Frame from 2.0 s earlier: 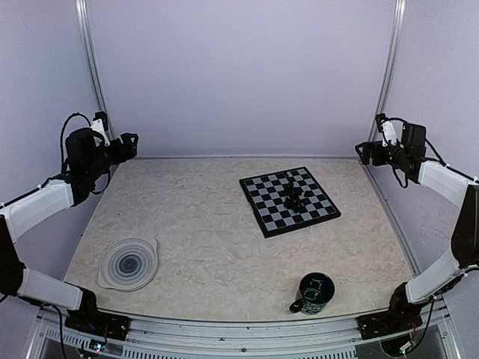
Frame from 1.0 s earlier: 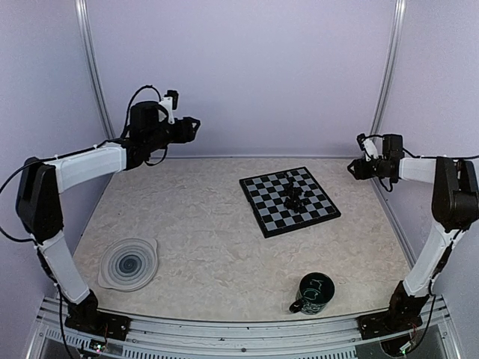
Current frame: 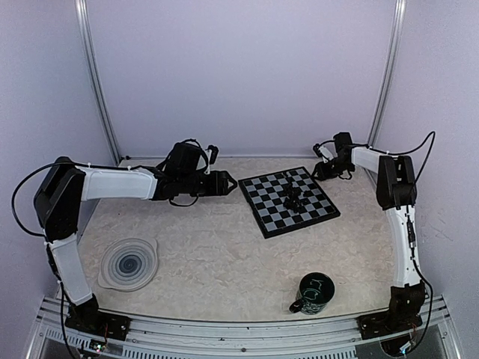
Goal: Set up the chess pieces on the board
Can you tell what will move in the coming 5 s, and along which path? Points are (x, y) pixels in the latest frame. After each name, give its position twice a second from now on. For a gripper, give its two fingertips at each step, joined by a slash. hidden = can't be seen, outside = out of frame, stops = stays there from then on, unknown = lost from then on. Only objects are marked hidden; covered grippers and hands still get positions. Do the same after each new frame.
black and grey chessboard: (289, 200) (273, 207) (260, 216) (249, 225) (255, 234) (257, 236) (257, 236) (258, 236) (265, 238) (264, 238) (257, 237)
black chess piece: (286, 187) (269, 193) (254, 201) (242, 210) (245, 219) (247, 221) (247, 221) (248, 221) (252, 224) (251, 224) (243, 224)
black chess piece: (291, 206) (279, 212) (268, 220) (259, 228) (267, 236) (270, 238) (270, 238) (272, 238) (281, 239) (280, 238) (273, 237)
black chess pawn: (296, 209) (286, 215) (276, 223) (268, 231) (276, 237) (279, 239) (279, 239) (281, 239) (290, 239) (289, 238) (282, 236)
black chess pawn: (295, 203) (283, 209) (272, 217) (263, 225) (271, 232) (273, 233) (273, 233) (275, 233) (283, 233) (282, 233) (274, 231)
black chess pawn: (305, 194) (290, 197) (277, 202) (266, 209) (269, 215) (271, 216) (271, 216) (272, 216) (276, 218) (275, 217) (266, 216)
black chess pawn: (297, 192) (282, 197) (268, 203) (257, 211) (261, 218) (263, 220) (263, 220) (264, 220) (269, 222) (268, 222) (261, 221)
cluster of black chess pieces: (292, 197) (278, 202) (265, 209) (254, 218) (259, 226) (261, 228) (261, 228) (262, 229) (269, 231) (267, 231) (260, 230)
robot's left gripper: (219, 186)/(236, 185) (208, 180)/(225, 177) (215, 184)/(231, 181) (204, 208)/(221, 204) (209, 225)/(228, 223) (206, 238)/(225, 236) (192, 230)/(212, 229) (201, 242)/(222, 243) (202, 247)/(224, 251) (230, 193)/(246, 197) (235, 207)/(250, 213)
robot's right gripper: (312, 177)/(318, 176) (297, 180)/(303, 179) (282, 186)/(287, 184) (269, 193)/(272, 190) (262, 195)/(269, 190) (280, 166)/(288, 160) (319, 208)/(324, 205) (320, 204)/(325, 200) (329, 203)/(332, 202) (322, 223)/(323, 222) (305, 223)/(309, 219)

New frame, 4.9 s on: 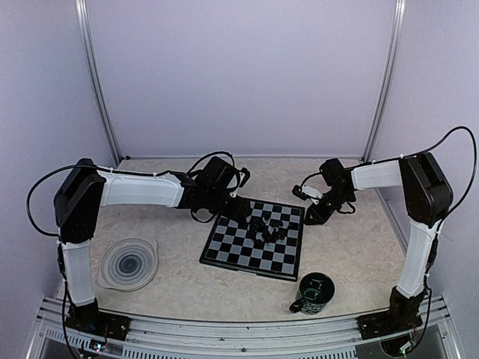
black chess piece: (243, 224) (243, 224) (242, 224) (239, 222) (221, 228) (210, 252) stops
robot's left gripper: (235, 207)/(250, 213) (234, 209)/(249, 215) (236, 215)/(246, 218) (242, 216)/(244, 217) (225, 216)/(229, 217) (211, 245)/(214, 246) (210, 250)/(214, 252) (210, 249)/(214, 251) (209, 249)/(215, 252) (209, 245)/(219, 250) (220, 173)/(236, 177)
robot's right gripper: (306, 223)/(308, 221) (305, 223)/(311, 217) (306, 223)/(311, 217) (306, 223)/(311, 217) (306, 222)/(311, 216) (307, 222)/(312, 216) (307, 222)/(312, 216) (307, 222)/(312, 216) (307, 222)/(312, 216) (307, 222)/(312, 216) (311, 195)/(316, 187)

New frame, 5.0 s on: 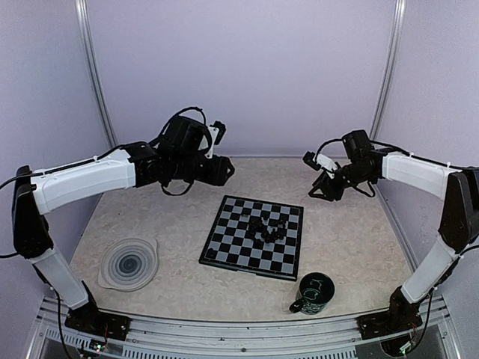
black chess piece: (272, 237) (272, 237) (272, 237) (272, 237) (272, 237) (274, 238) (285, 243) (286, 257) (287, 265) stops
robot's left gripper: (217, 168)/(233, 172) (195, 170)/(208, 171) (198, 167)/(212, 169) (199, 166)/(214, 168) (199, 166)/(214, 168) stops
robot's right gripper: (310, 195)/(314, 187) (282, 222)/(283, 214) (279, 231)/(280, 224) (277, 235)/(278, 228) (275, 237)/(276, 230) (275, 235)/(275, 232) (287, 244)/(287, 242) (288, 264)/(288, 261) (286, 263)/(286, 259) (287, 267)/(286, 261) (281, 248)/(280, 240)

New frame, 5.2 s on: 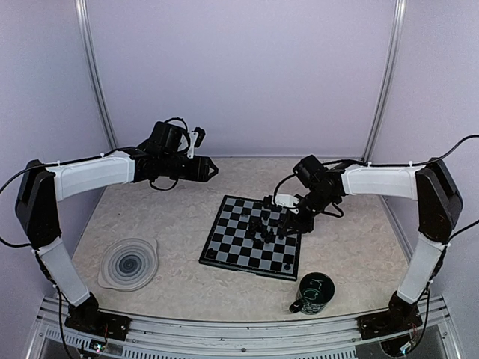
black chess pawn: (281, 236) (281, 236) (286, 238) (291, 244) (291, 254) (289, 258) stops
robot's right gripper: (283, 234)/(284, 225) (282, 237)/(284, 228) (280, 233)/(280, 231) (293, 245)/(293, 243) (291, 254)/(291, 252) (289, 260)/(289, 255) (285, 247)/(284, 239) (275, 231)/(276, 226) (270, 228)/(271, 222) (270, 231)/(270, 225) (270, 232)/(270, 230)

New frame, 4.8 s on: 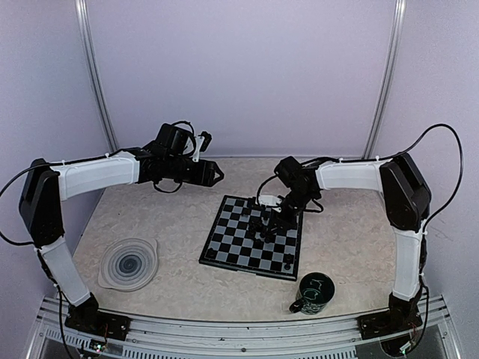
black chess pawn: (271, 231) (272, 226) (282, 246) (280, 255) stops
robot's left gripper: (207, 174)/(223, 177) (207, 175)/(223, 177) (208, 174)/(224, 177) (209, 175)/(226, 178) (209, 176)/(226, 178) (210, 176)/(226, 179) (210, 176)/(227, 179) (197, 172)/(223, 175) stops
robot's right gripper: (270, 232)/(270, 228) (271, 228)/(272, 226) (282, 252)/(282, 250) (280, 258)/(280, 255) (279, 258)/(279, 255) (277, 257)/(277, 250) (272, 206)/(274, 200) (268, 212)/(271, 206) (262, 212)/(265, 207) (263, 215)/(265, 210) (266, 222)/(268, 217)

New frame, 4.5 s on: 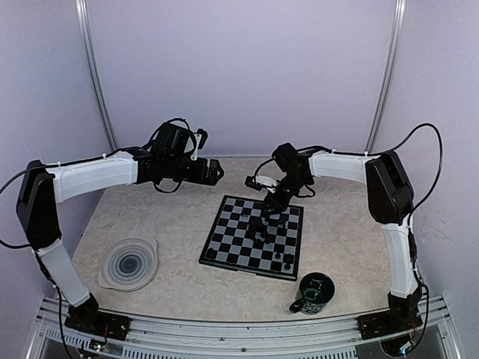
black chess pawn: (266, 216) (269, 218) (272, 219) (268, 238) (267, 250) (267, 254) stops
robot's right gripper: (263, 215)/(265, 210) (266, 222)/(268, 217) (271, 217)/(271, 216) (269, 237)/(269, 235) (268, 251)/(268, 248) (268, 257)/(267, 253) (263, 247)/(263, 238) (260, 212)/(263, 206) (260, 216)/(262, 210) (260, 221)/(262, 214) (262, 218)/(262, 217)

